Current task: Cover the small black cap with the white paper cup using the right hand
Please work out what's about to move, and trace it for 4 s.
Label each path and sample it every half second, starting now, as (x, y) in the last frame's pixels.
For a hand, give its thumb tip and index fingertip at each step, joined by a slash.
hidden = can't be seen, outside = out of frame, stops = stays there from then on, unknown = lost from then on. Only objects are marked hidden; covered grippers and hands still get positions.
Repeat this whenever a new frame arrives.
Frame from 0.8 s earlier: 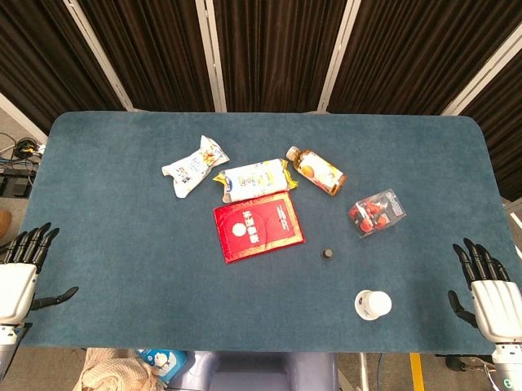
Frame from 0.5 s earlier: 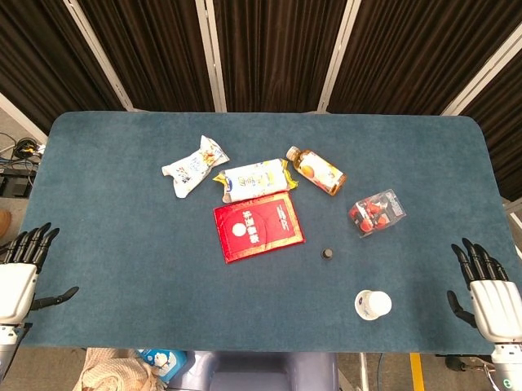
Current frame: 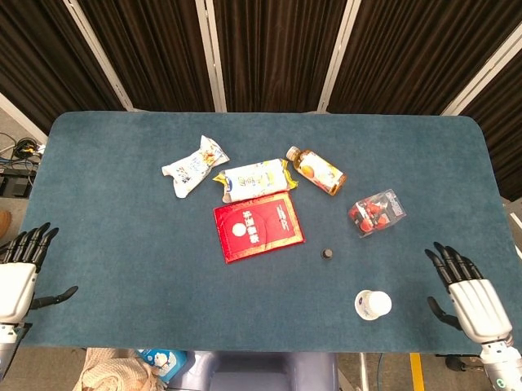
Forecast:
white paper cup: (373, 305) (373, 305) (373, 305) (374, 307) (363, 292) (345, 270) (333, 258) stops
right robot hand: (429, 298)/(426, 250) (401, 329)/(382, 283) (389, 325)/(371, 289) (377, 319)/(368, 301) (366, 305)/(358, 287) (347, 284)/(340, 266) (333, 270)/(326, 253) (339, 268)/(327, 234) (394, 280)/(386, 235)

